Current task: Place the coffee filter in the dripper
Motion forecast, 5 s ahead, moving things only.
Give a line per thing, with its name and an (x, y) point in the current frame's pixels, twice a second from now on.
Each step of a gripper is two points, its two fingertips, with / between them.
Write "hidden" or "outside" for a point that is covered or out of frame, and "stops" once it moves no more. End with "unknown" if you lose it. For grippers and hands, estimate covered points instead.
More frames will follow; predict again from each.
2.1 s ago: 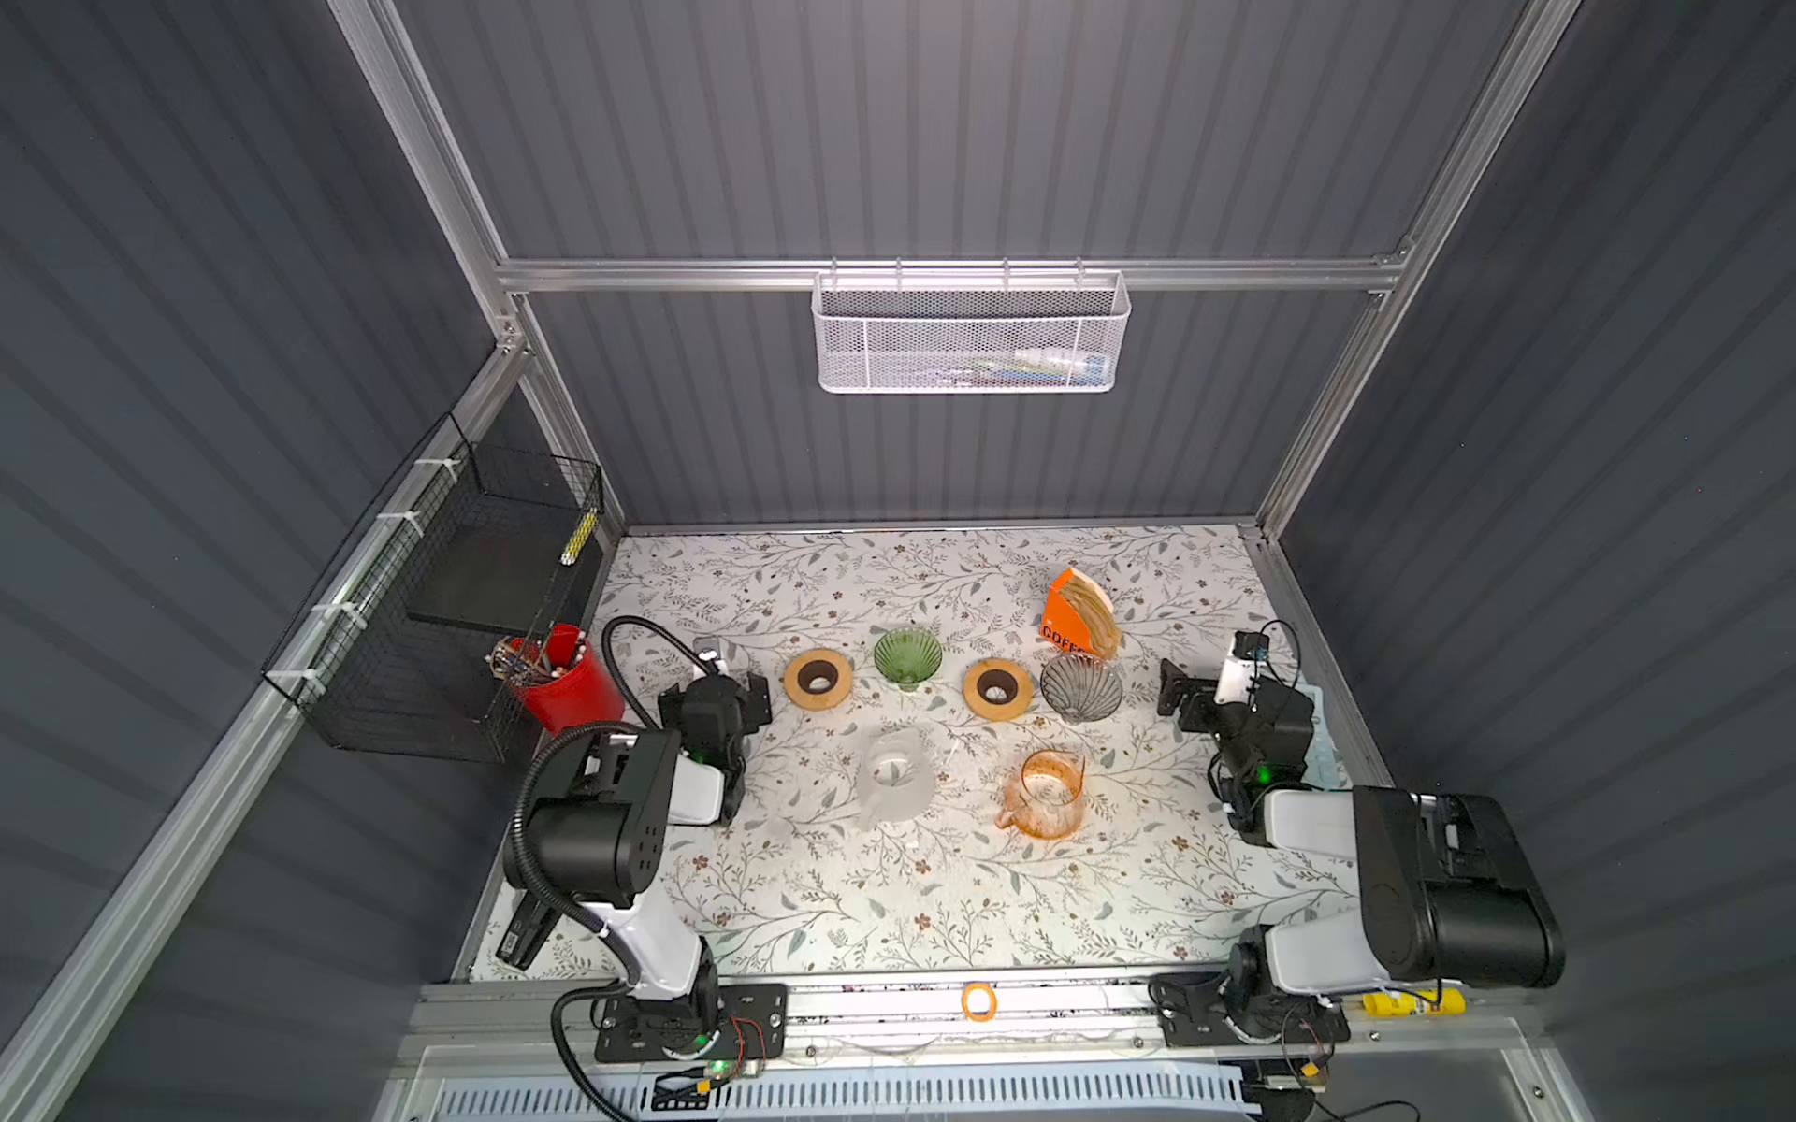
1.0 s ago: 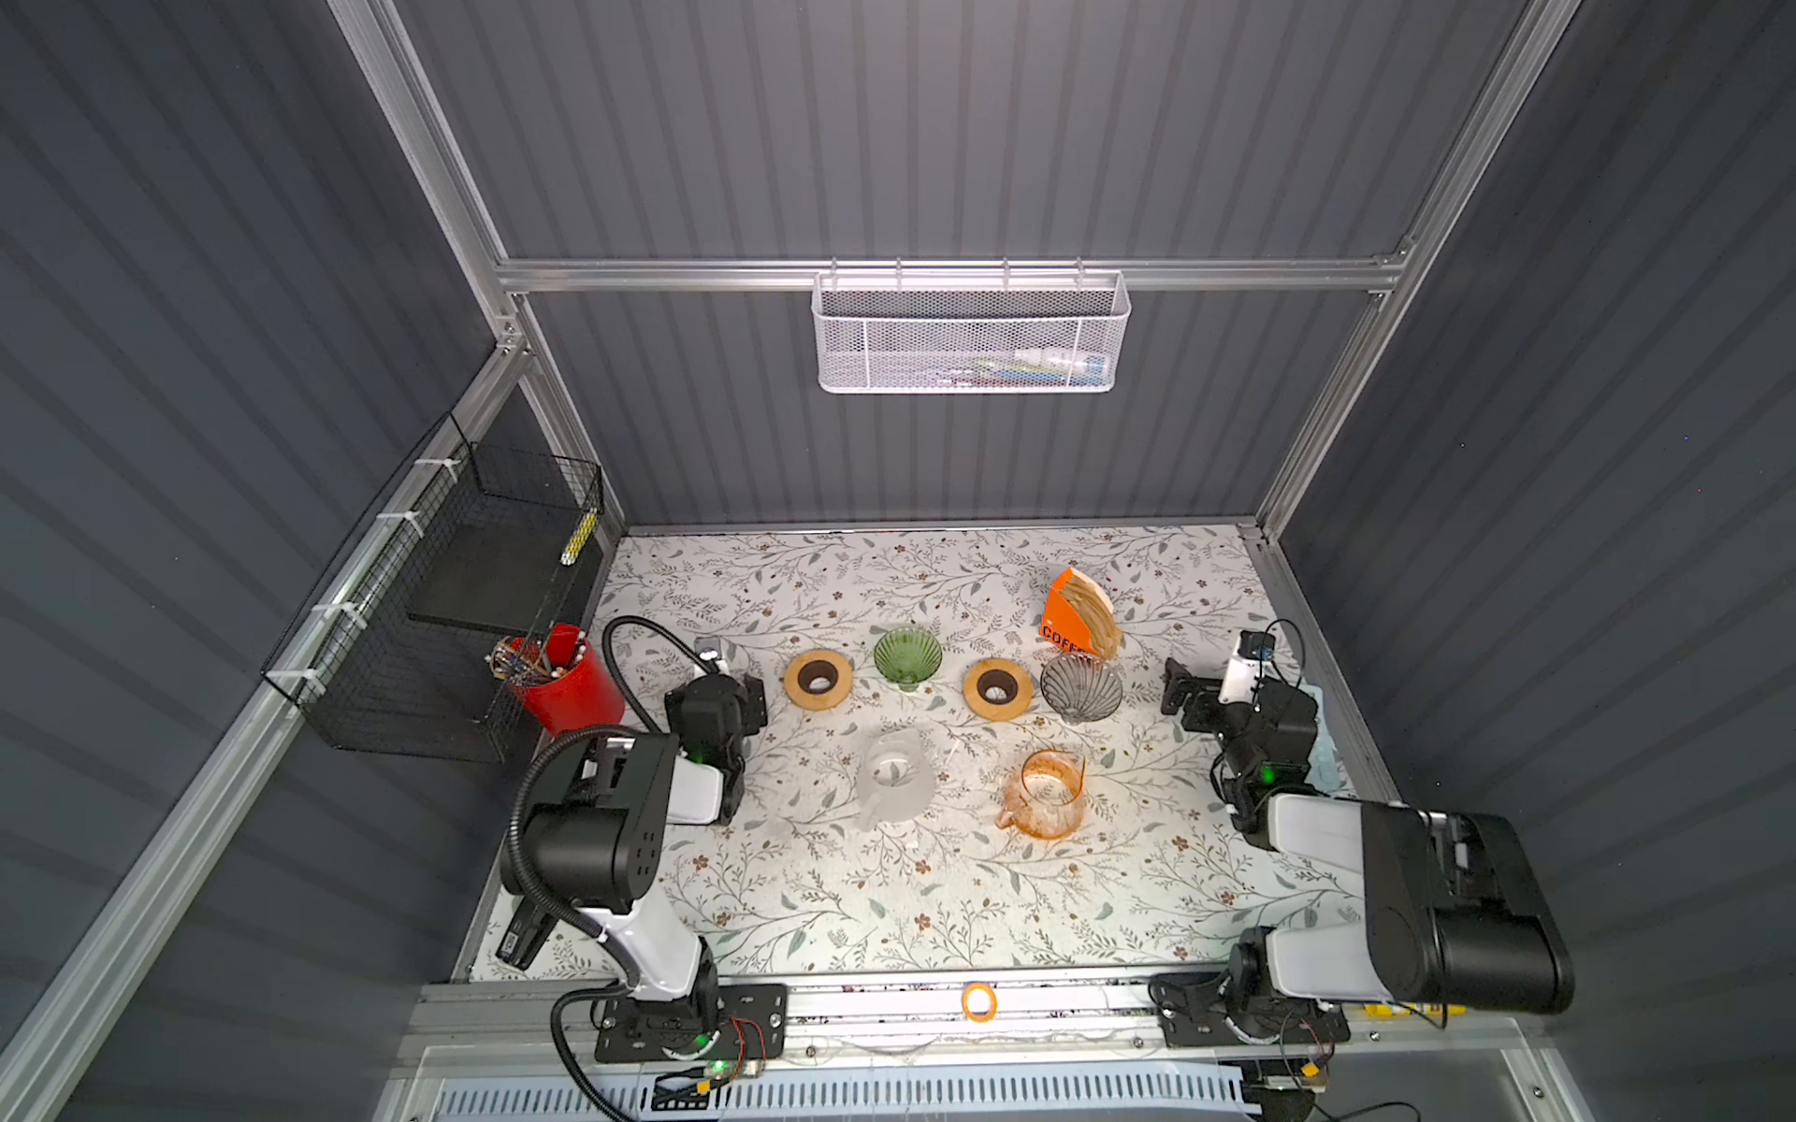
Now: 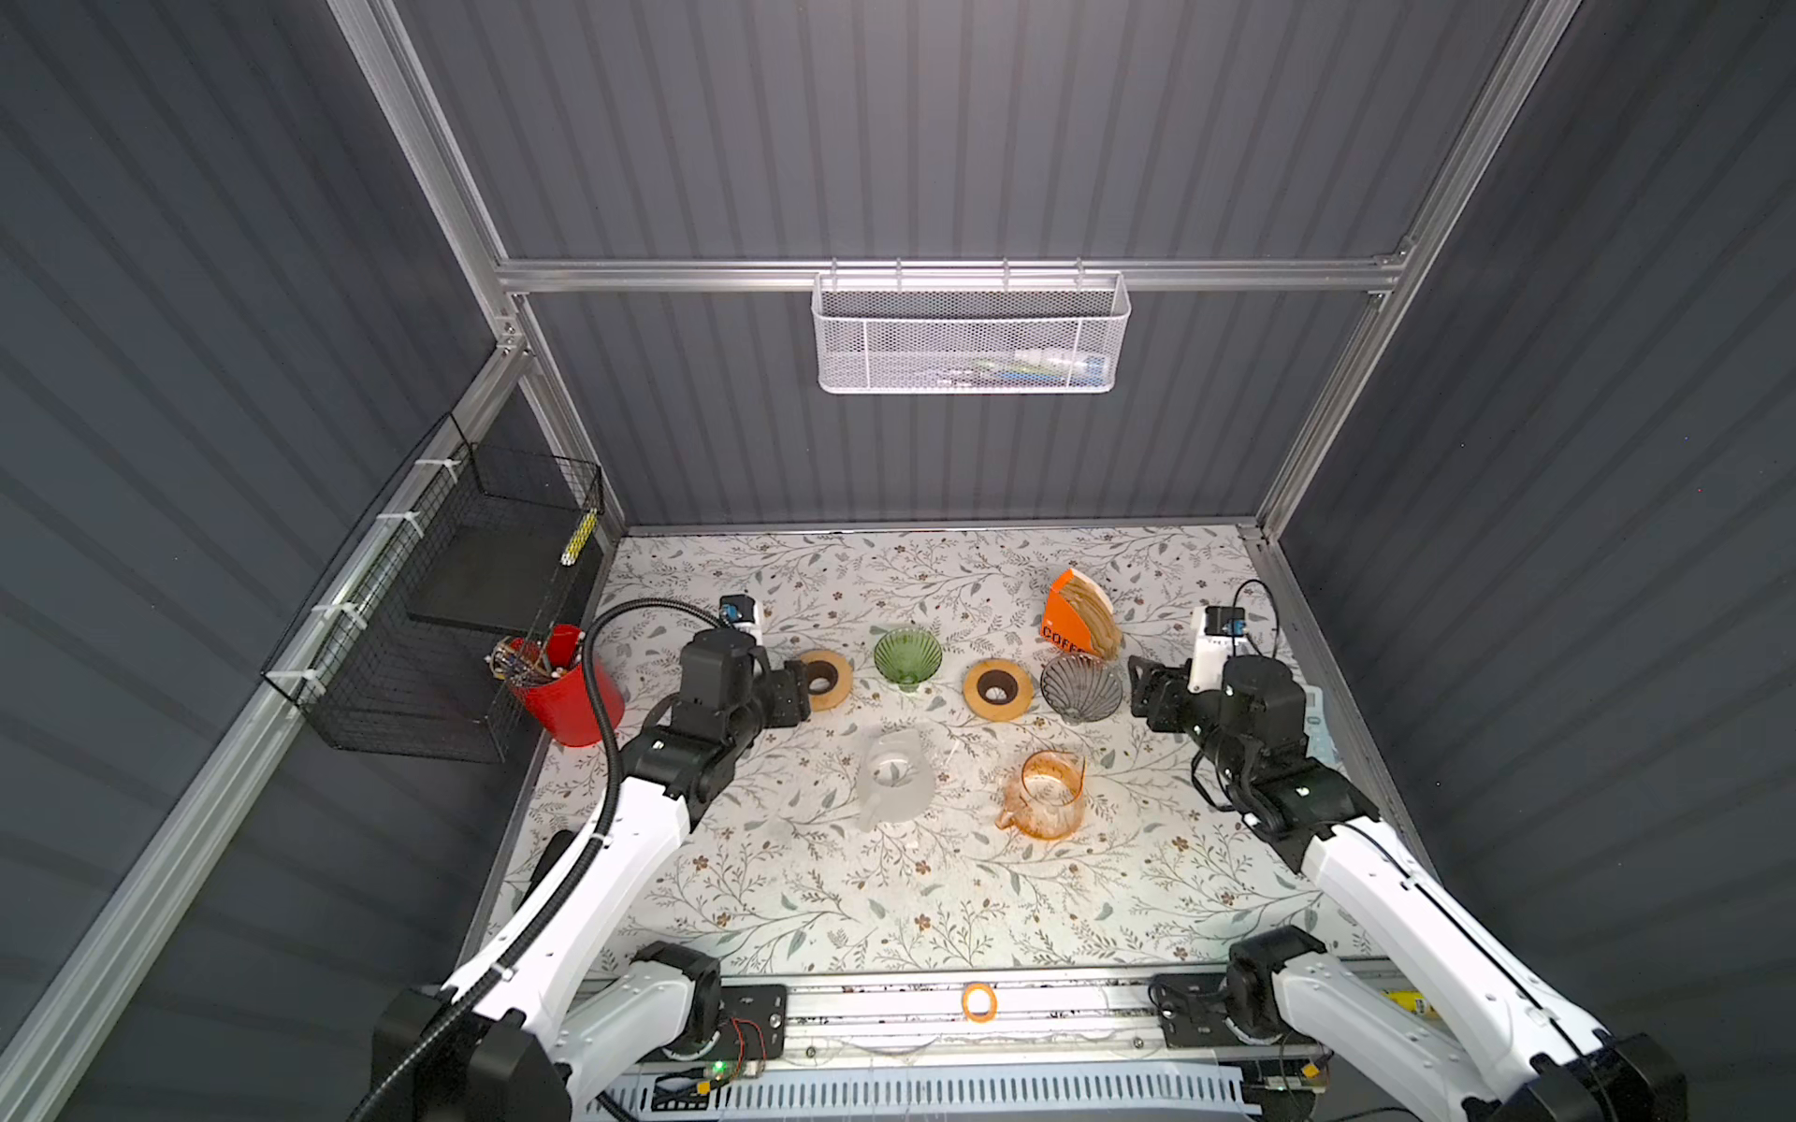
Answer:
frosted glass carafe: (892, 771) (892, 771) (892, 771) (892, 771) (891, 772) (886, 775) (884, 786) (890, 808) hidden hidden hidden
robot's left gripper: (756, 668)/(804, 665) (802, 763)/(841, 761) (845, 812)/(880, 818) (852, 797)/(885, 803) (861, 797)/(882, 802) (865, 798)/(876, 801) (863, 806)/(872, 808) (877, 839)/(887, 842) (893, 875)/(903, 879) (890, 880)/(900, 883) (876, 880)/(901, 888)
robot's right gripper: (1131, 660)/(1184, 663) (1094, 698)/(1143, 696) (1080, 702)/(1128, 700) (1073, 695)/(1121, 693) (1073, 693)/(1120, 692) (1073, 693)/(1119, 692) (1073, 692)/(1118, 690) (1074, 691)/(1118, 689) (1071, 691)/(1115, 689) stops

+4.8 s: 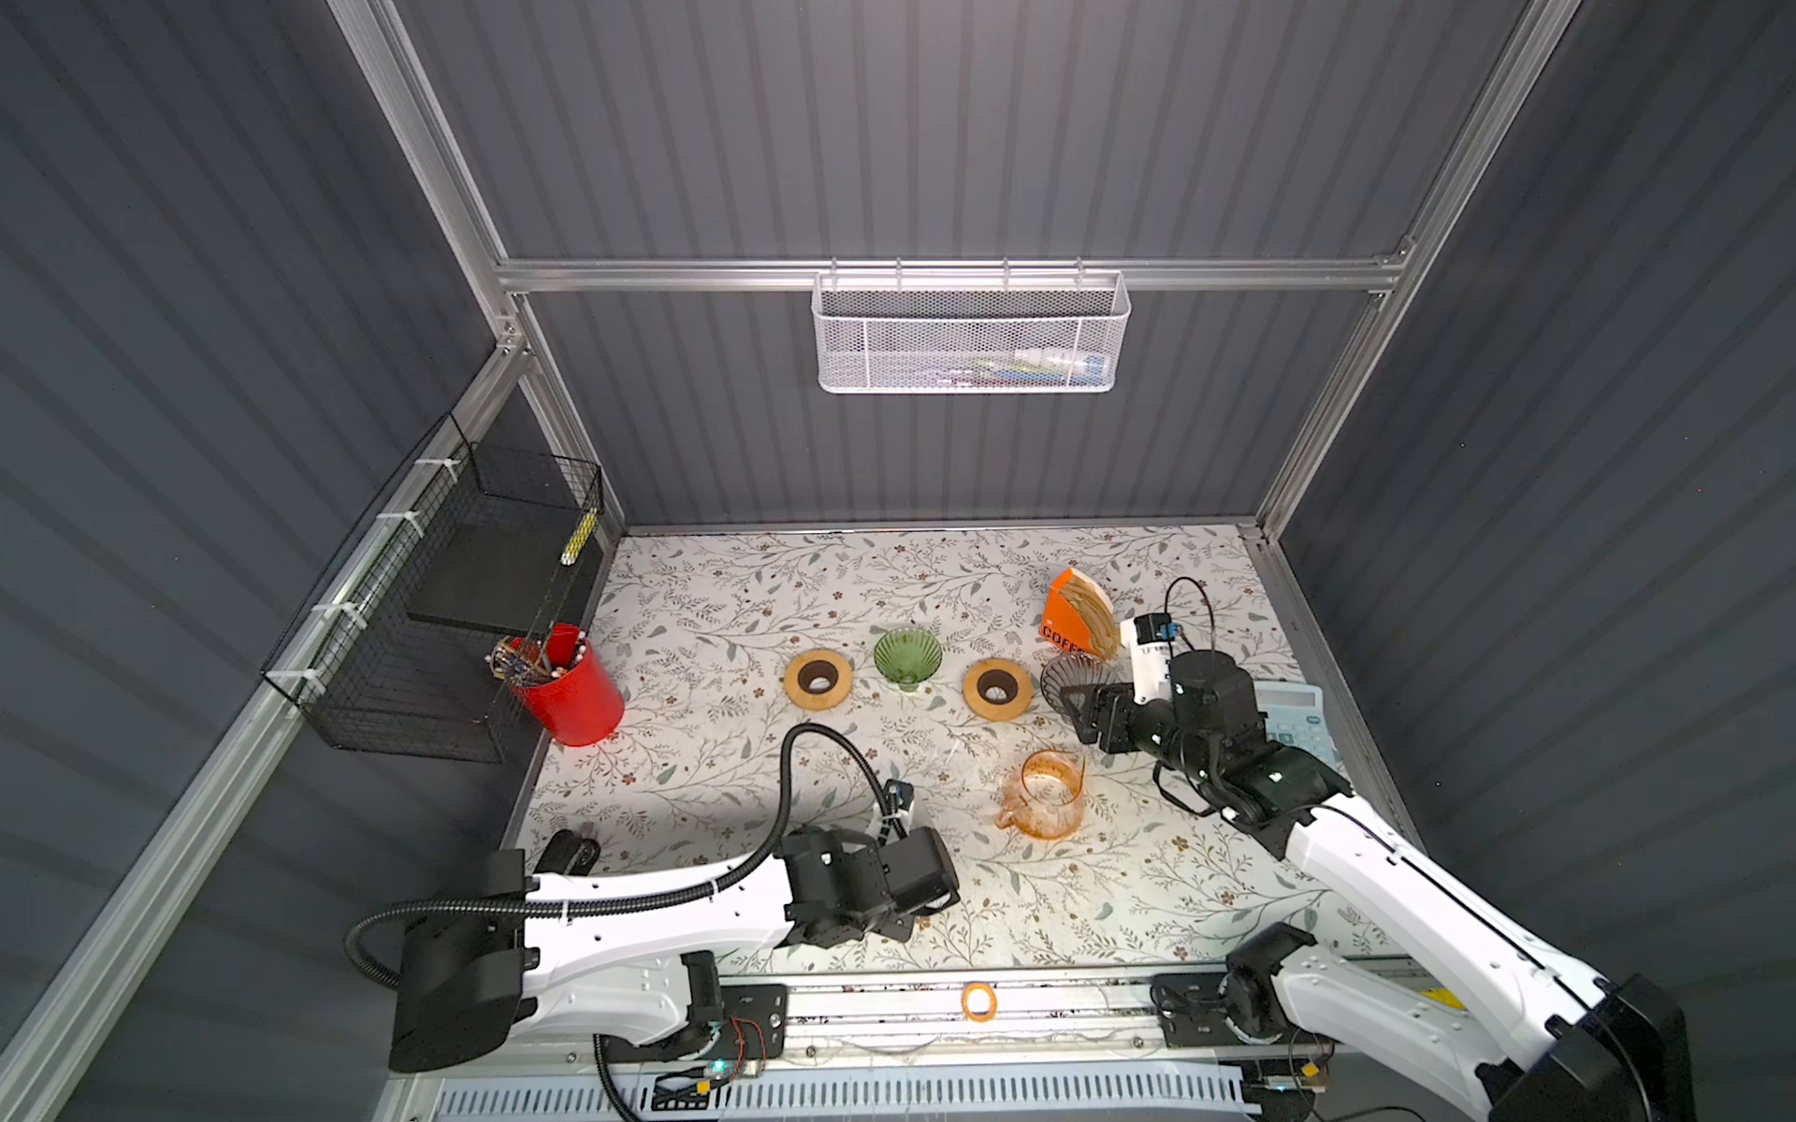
robot's left gripper: (888, 880)/(898, 884) (859, 885)/(893, 894) (827, 883)/(861, 888) (807, 879)/(842, 881) (792, 868)/(825, 866) (783, 862)/(815, 859) (821, 817)/(855, 818) (825, 760)/(861, 757) stops
robot's right gripper: (1061, 692)/(1106, 690) (1054, 689)/(1100, 686) (1042, 685)/(1088, 681) (1035, 682)/(1080, 677) (1029, 685)/(1074, 679) (1023, 695)/(1070, 689) (990, 694)/(1035, 684) (965, 709)/(1008, 695) (959, 708)/(999, 692) stops

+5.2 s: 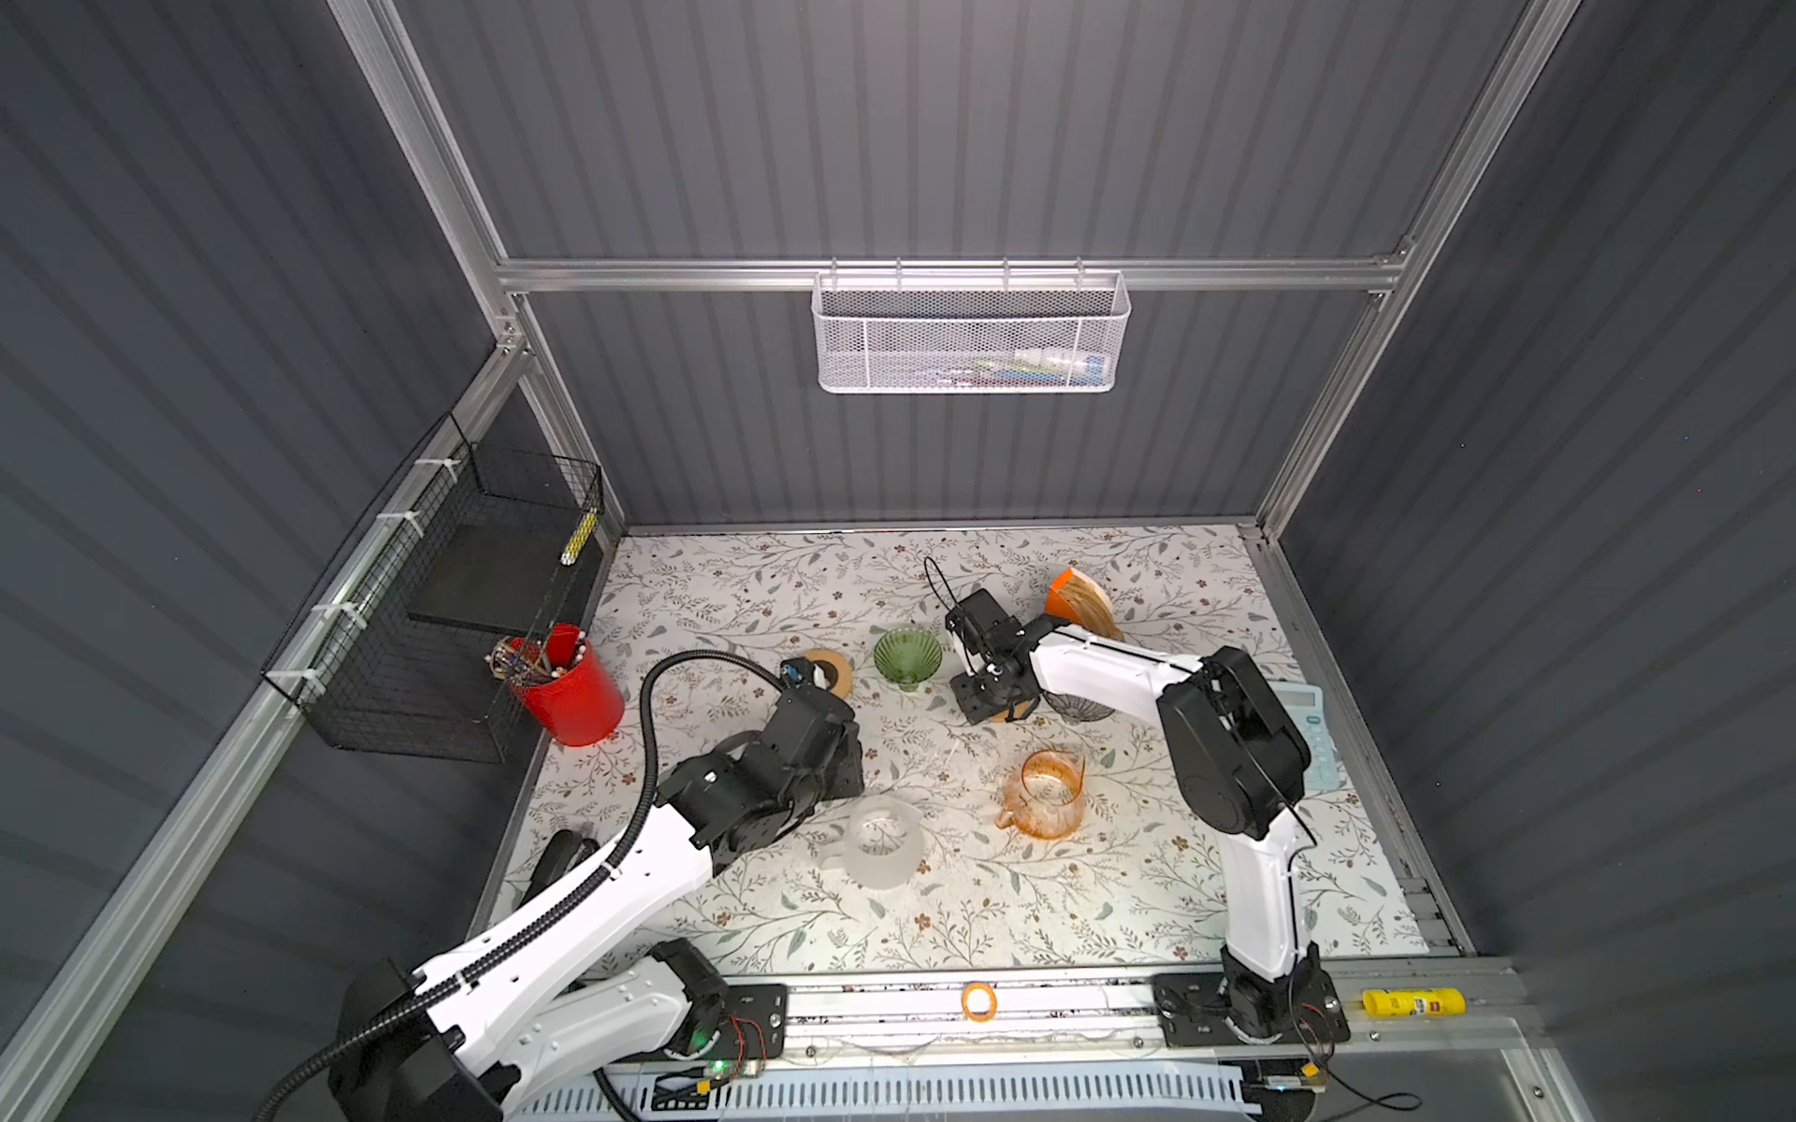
wooden ring holder: (999, 693) (1004, 692) (1010, 687) (1007, 690) (983, 723) (932, 784) (894, 814) stops
robot's left gripper: (827, 749)/(859, 744) (826, 751)/(858, 746) (825, 749)/(858, 745) (825, 738)/(858, 733) (759, 716)/(789, 705) (734, 713)/(761, 698) stops
robot's right gripper: (964, 708)/(989, 696) (967, 709)/(987, 699) (971, 695)/(991, 686) (966, 691)/(987, 681) (939, 734)/(959, 720) (890, 808)/(908, 789) (858, 837)/(875, 817) (858, 852)/(877, 830) stops

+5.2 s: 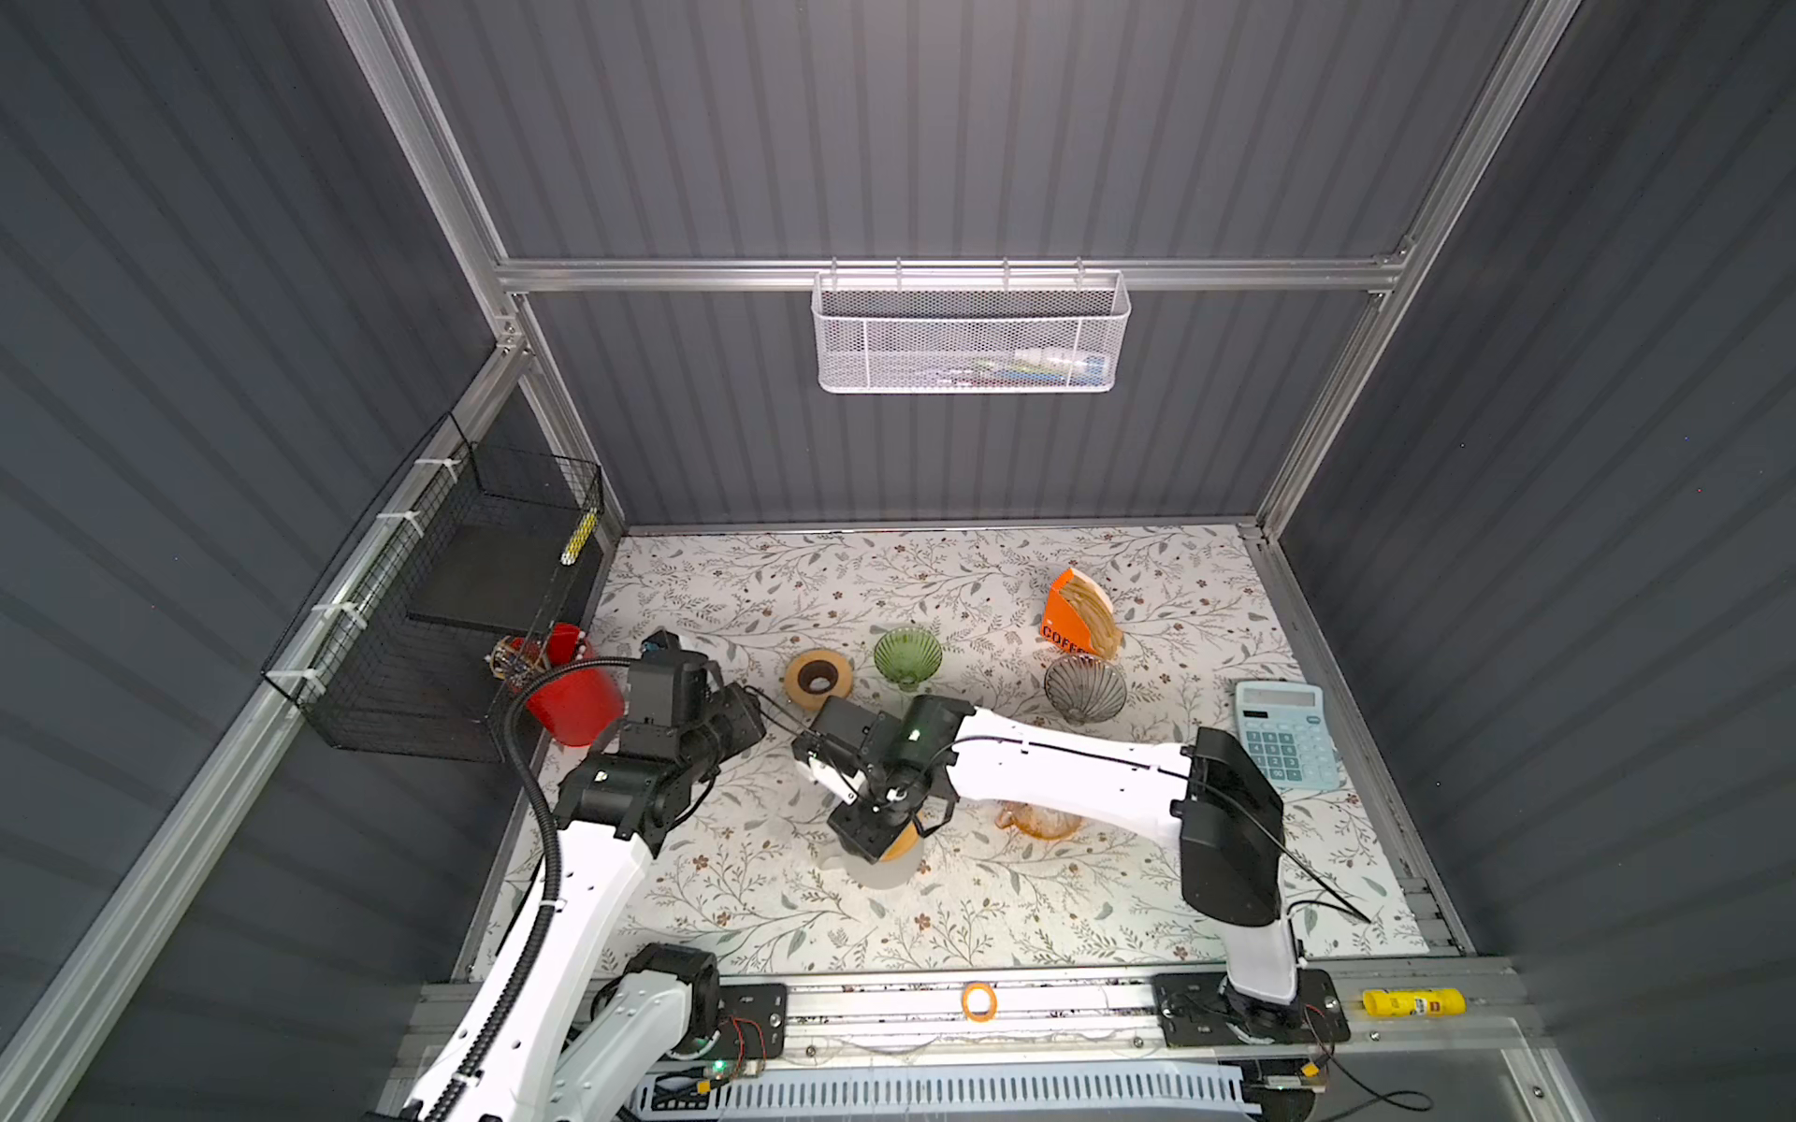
grey ribbed glass dripper: (1083, 687) hidden hidden hidden (1083, 687) (1083, 687) (1083, 687) (1079, 687) (1080, 683) (1070, 666) (1026, 681)
robot's left gripper: (726, 713)/(753, 698) (726, 713)/(753, 698) (727, 713)/(755, 698) (730, 711)/(756, 697) (742, 706)/(769, 694) (757, 700)/(784, 690) (764, 693)/(790, 685) (764, 695)/(790, 687) (761, 702)/(788, 694) (755, 711)/(782, 704) (745, 731)/(772, 723)
robot's right gripper: (846, 851)/(868, 825) (851, 832)/(876, 803) (912, 768)/(919, 760) (1018, 728)/(1019, 727) (1081, 692)/(1109, 697) (1115, 691)/(1144, 701) (1104, 698)/(1126, 706) (1104, 698)/(1113, 701) (1105, 693)/(1109, 694) (1110, 664)/(1113, 666) (1054, 670)/(1057, 670)

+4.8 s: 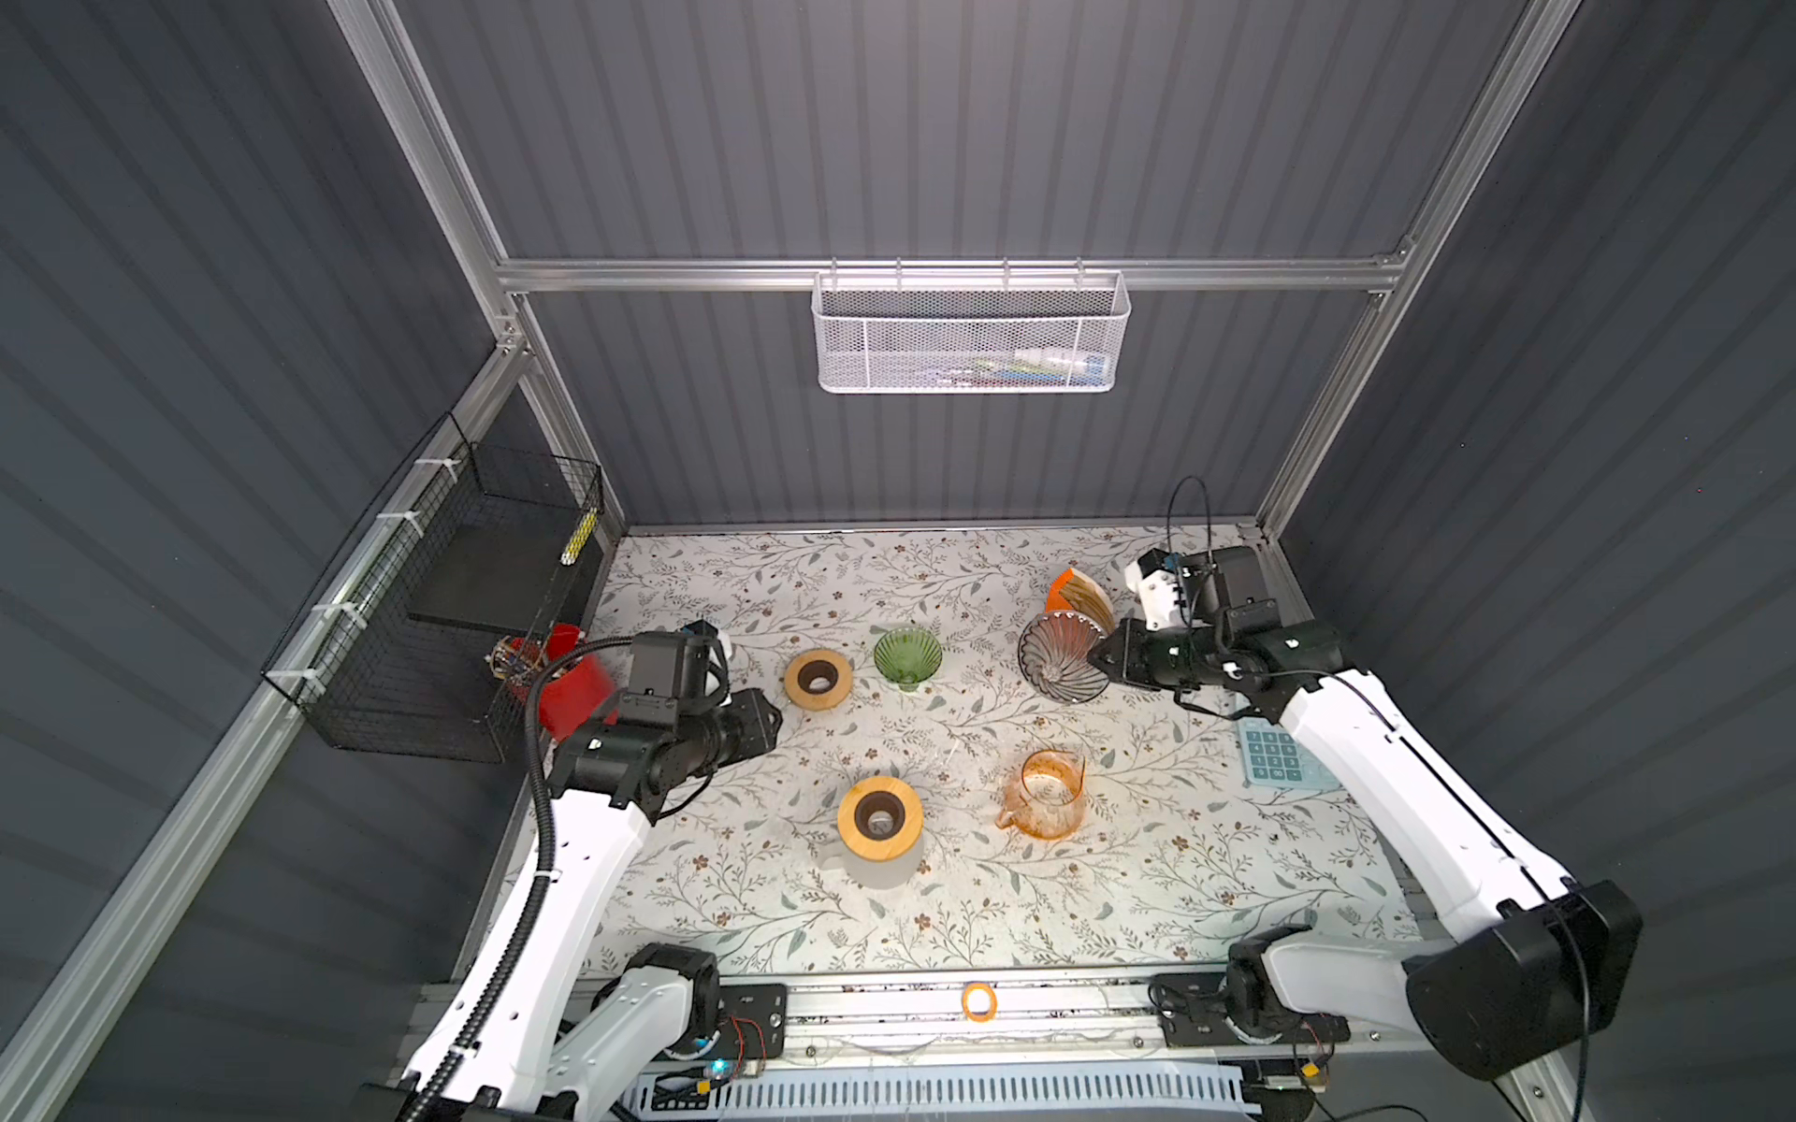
grey ribbed glass dripper: (1064, 656) (982, 710) (923, 760) (889, 784) (882, 788) stops
robot's left gripper: (751, 722)/(777, 714) (735, 735)/(761, 727) (732, 742)/(759, 735) (748, 750)/(774, 745) (757, 748)/(782, 744) (764, 748)/(788, 744) (784, 760)/(804, 757) (799, 777)/(817, 775) (803, 794)/(820, 791) (826, 804)/(842, 803) (825, 795)/(832, 795)
robot's right gripper: (1089, 658)/(1092, 659) (1007, 697)/(1010, 697) (945, 743)/(949, 742) (907, 764)/(911, 762) (901, 771)/(904, 769) stops

